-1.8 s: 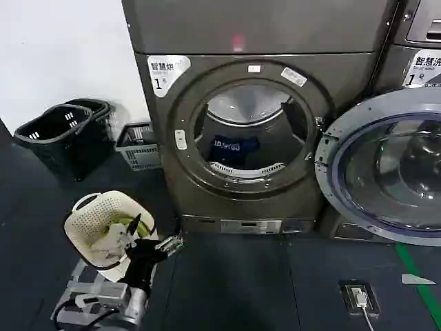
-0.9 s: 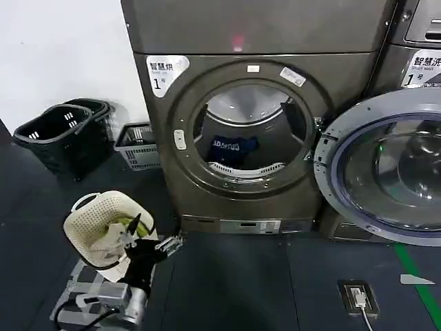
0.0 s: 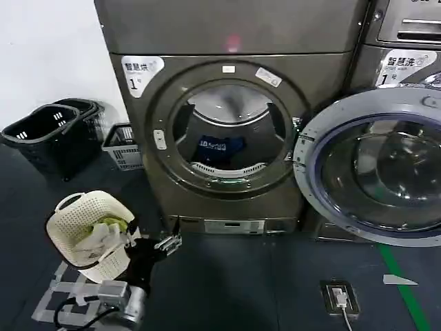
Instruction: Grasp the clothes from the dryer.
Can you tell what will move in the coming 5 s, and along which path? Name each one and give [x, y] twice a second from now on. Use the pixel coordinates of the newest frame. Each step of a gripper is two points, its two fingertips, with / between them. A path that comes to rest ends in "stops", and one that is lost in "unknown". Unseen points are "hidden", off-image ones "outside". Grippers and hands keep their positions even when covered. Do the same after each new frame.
dark blue garment: [218, 150] [211, 150] [203, 151] [200, 150] [199, 151] [198, 154] [197, 157] [197, 161] [196, 165] [194, 169] [192, 174]

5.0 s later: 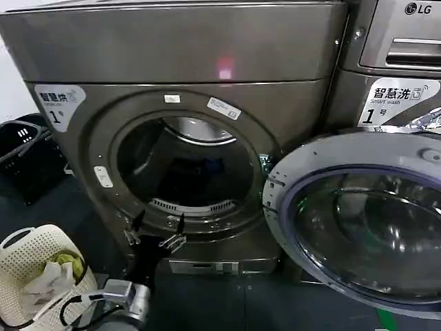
dark blue garment: [192, 174] [191, 179] [190, 184] [189, 189] [186, 195] [186, 199] stops
left gripper: [144, 210]/[183, 214] [144, 212]/[183, 216] [143, 213]/[183, 218] [143, 213]/[183, 218] [143, 214]/[184, 219] [145, 213]/[185, 218] [154, 198]/[190, 205] [167, 179]/[196, 185] [172, 172]/[196, 177] [170, 178]/[194, 184] [168, 186]/[192, 192]

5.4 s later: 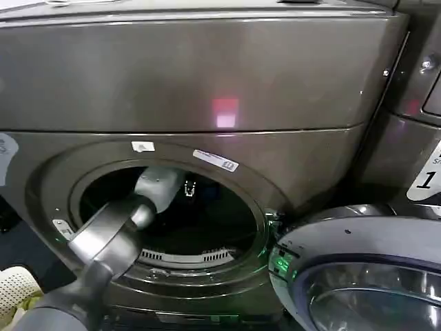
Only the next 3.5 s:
left gripper: [167, 192]/[191, 199] [167, 200]/[184, 207] [177, 203]/[182, 205] [180, 197]/[185, 198] [182, 191]/[187, 192] [184, 186]/[189, 187] [184, 184]/[188, 185] [183, 182]/[188, 184]

